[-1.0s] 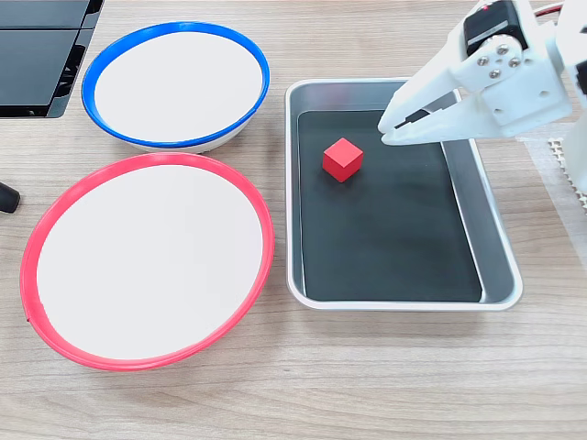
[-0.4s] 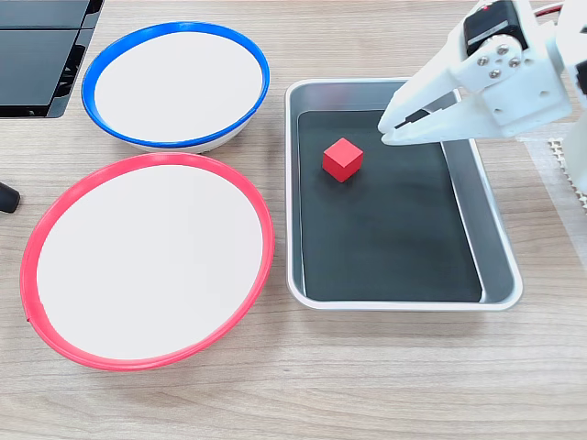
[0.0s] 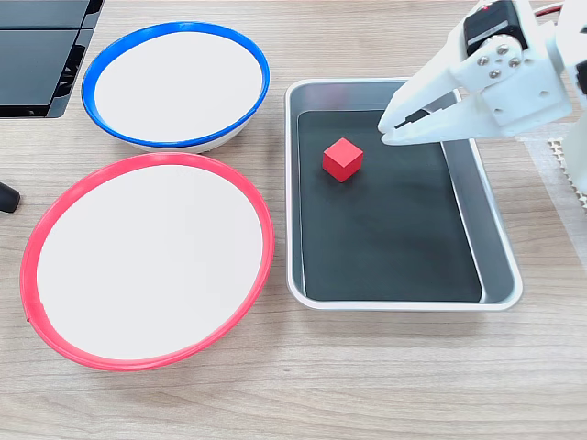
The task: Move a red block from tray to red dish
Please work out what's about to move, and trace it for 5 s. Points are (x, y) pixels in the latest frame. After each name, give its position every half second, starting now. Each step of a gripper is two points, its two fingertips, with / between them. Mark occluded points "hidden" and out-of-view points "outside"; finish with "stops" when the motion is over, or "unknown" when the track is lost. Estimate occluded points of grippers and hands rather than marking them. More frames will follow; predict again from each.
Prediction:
red block: (342, 159) (342, 159) (342, 159) (342, 155) (342, 150) (310, 122) (149, 216) (139, 261) (138, 270) stops
gripper: (395, 112)/(395, 112) (394, 112)/(393, 110) (377, 80)/(375, 80) (354, 143)/(327, 159) (343, 143)/(334, 149) (330, 114)/(317, 117) (158, 200)/(140, 204) (168, 247)/(129, 269) (14, 56)/(7, 53) (356, 96)/(356, 96) (394, 137)/(394, 137)

